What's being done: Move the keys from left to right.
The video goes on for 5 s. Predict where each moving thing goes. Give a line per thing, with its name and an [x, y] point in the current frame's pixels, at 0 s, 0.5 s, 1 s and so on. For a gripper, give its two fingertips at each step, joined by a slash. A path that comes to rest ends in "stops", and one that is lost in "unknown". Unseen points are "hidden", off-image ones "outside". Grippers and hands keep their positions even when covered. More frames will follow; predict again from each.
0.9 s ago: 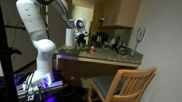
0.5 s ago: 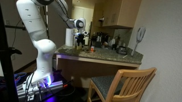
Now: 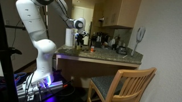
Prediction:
small metal keys: [88, 50] [88, 50] [88, 50] [88, 50] [88, 50] [88, 50] [88, 50] [89, 47] [91, 41] [92, 37] [96, 42]
robot gripper: [78, 46]/[81, 48] [79, 46]/[81, 48] [81, 47]/[83, 49] [83, 47]/[85, 49] [86, 49]/[87, 51] [88, 49]/[88, 51] [88, 49]/[89, 51] [89, 46]/[90, 47] [91, 40]/[91, 40] [92, 35]/[93, 36] [95, 41]/[96, 41]

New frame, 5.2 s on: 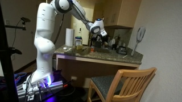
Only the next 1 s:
small metal keys: [98, 46] [97, 49] [97, 52]
robot gripper: [97, 45]/[98, 45] [97, 48]/[97, 49] [97, 51]/[97, 52]

